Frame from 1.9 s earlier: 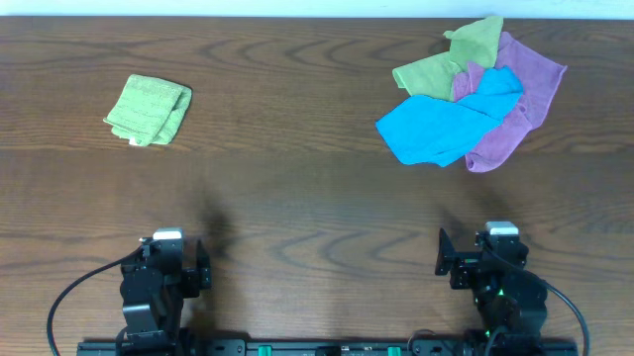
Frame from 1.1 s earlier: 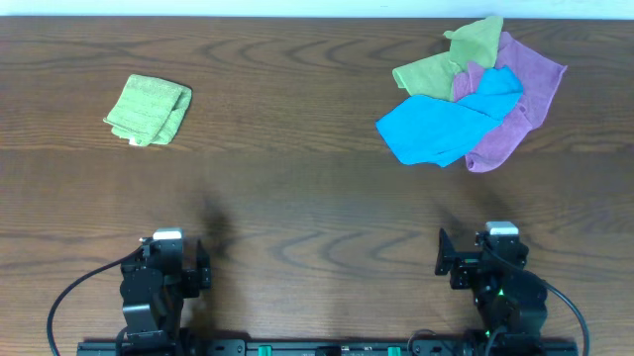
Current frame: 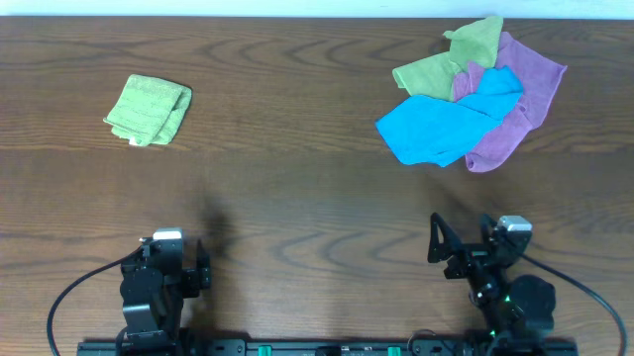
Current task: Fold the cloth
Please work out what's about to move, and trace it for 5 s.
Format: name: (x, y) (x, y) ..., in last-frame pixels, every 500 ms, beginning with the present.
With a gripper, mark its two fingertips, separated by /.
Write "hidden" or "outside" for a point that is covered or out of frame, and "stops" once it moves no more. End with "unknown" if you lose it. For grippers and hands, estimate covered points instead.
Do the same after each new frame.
purple cloth: (489, 121) (489, 121) (489, 121) (489, 121) (489, 121) (489, 121) (497, 138) (511, 186) (441, 156) (338, 162) (263, 181)
blue cloth: (448, 121) (448, 121) (448, 121) (448, 121) (448, 121) (448, 121) (447, 130) (442, 149) stops
robot's right gripper: (435, 215)/(479, 215) (437, 191)/(474, 193) (426, 142)/(462, 158) (455, 149)/(494, 175) (460, 162)/(489, 180) (487, 175)/(487, 175) (500, 176)/(500, 176) (602, 119)/(602, 119) (492, 84)/(492, 84) (301, 80)/(301, 80) (383, 96)/(432, 102)

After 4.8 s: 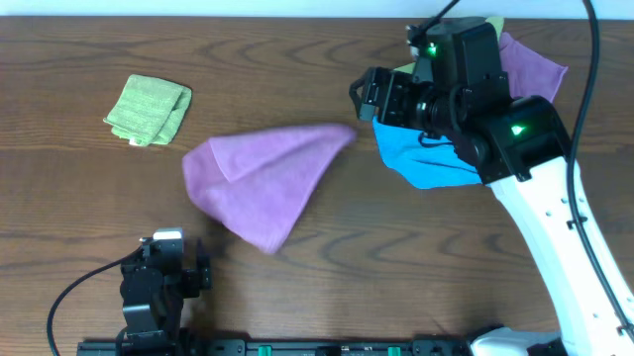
purple cloth: (263, 179) (262, 185) (262, 185) (262, 185) (262, 185) (262, 185) (262, 185) (275, 185) (296, 184) (318, 184) (320, 187)
blue cloth: (442, 150) (442, 150) (442, 150) (493, 165) (506, 169) stops
robot's right gripper: (354, 90)/(405, 101) (405, 115)/(405, 115) (418, 147)/(418, 147) (469, 163)/(469, 163) (481, 146)/(482, 147) (370, 95)/(389, 91) (259, 142)/(273, 130) (261, 147)/(263, 145) (309, 138)/(309, 138) (361, 158)/(361, 158) (363, 146)/(377, 146)

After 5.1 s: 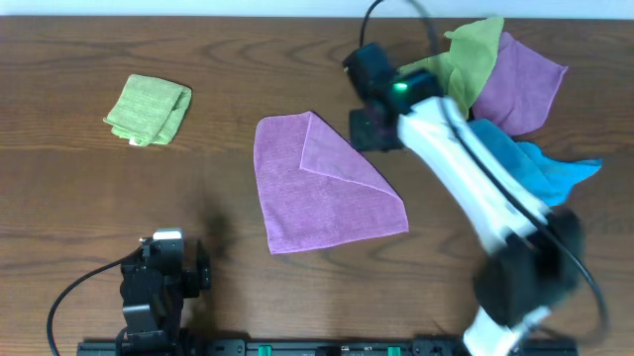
robot's right gripper: (366, 136)/(385, 135) (309, 141)/(325, 130) (304, 168)/(314, 160) (304, 166)/(310, 160) (310, 161)/(313, 159) (317, 149)/(317, 149) (407, 121)/(408, 121) (333, 145)/(354, 136) (305, 153)/(323, 142) (300, 160)/(318, 148) (304, 162)/(317, 152)

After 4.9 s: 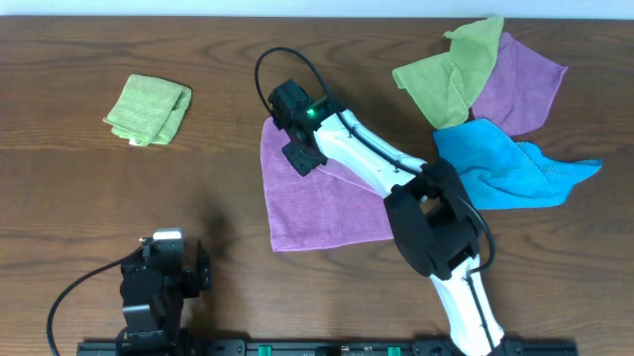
purple cloth: (326, 187) (326, 187) (337, 183) (345, 180) stops
robot's left gripper: (147, 245)/(198, 243) (147, 245)/(198, 243) (147, 245)/(198, 243) (147, 245)/(198, 243) (147, 245)/(198, 243) (147, 243)/(197, 243) (217, 241)/(252, 244) (238, 251)/(261, 249) (243, 239)/(269, 235) (244, 217)/(278, 210) (255, 224)/(290, 222)
robot's right gripper: (302, 163)/(318, 151) (312, 156)/(312, 156) (367, 132)/(367, 132) (406, 132)/(434, 126) (398, 106)/(398, 106) (384, 206)/(384, 206) (404, 216)/(404, 216) (388, 237)/(416, 231) (396, 240)/(425, 239) (409, 221)/(436, 223) (414, 218)/(440, 218)

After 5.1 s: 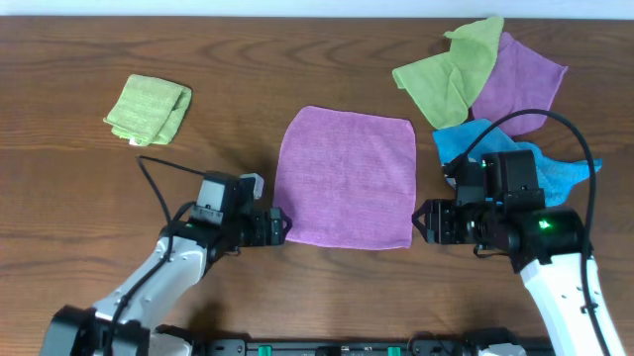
purple cloth: (345, 179) (345, 179) (345, 179) (345, 179) (344, 180) (344, 180) (344, 180) (343, 181) (336, 186) (326, 193) (322, 186)
robot's left gripper: (256, 225)/(291, 224) (267, 224)/(295, 221) (274, 238)/(294, 234) (274, 238)/(291, 233) (272, 232)/(281, 230) (274, 231)/(275, 231) (274, 231)/(275, 231) (274, 232)/(275, 232) (273, 240)/(273, 240) (262, 253)/(263, 253) (261, 216)/(262, 216)
robot's right gripper: (414, 218)/(440, 218) (414, 218)/(438, 218) (414, 217)/(437, 217) (415, 217)/(436, 216) (416, 215)/(434, 215) (409, 229)/(425, 229) (397, 253)/(413, 256) (392, 245)/(405, 252) (397, 250)/(397, 250) (397, 255)/(397, 255) (391, 205)/(391, 205)

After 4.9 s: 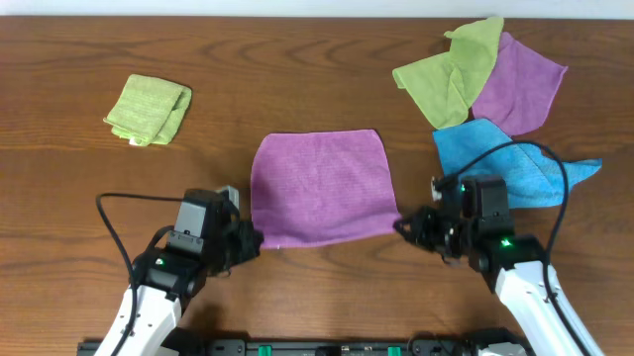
purple cloth: (322, 189) (322, 173) (321, 154) (322, 159) (322, 159) (322, 159) (322, 161) (321, 176) (320, 184) stops
robot's left gripper: (260, 232)/(261, 232) (258, 180)/(259, 180) (258, 140)/(259, 140) (256, 162)/(257, 161) (244, 170)/(264, 164) (266, 150)/(266, 150) (269, 161)/(270, 161) (265, 180)/(266, 180) stops
robot's right gripper: (394, 219)/(394, 219) (382, 159)/(382, 159) (380, 131)/(380, 131) (387, 159)/(387, 159) (395, 154)/(395, 154) (379, 135)/(379, 135) (376, 151)/(376, 151) (381, 180)/(381, 180) (390, 143)/(427, 151) (374, 178)/(399, 186) (364, 185)/(373, 188)

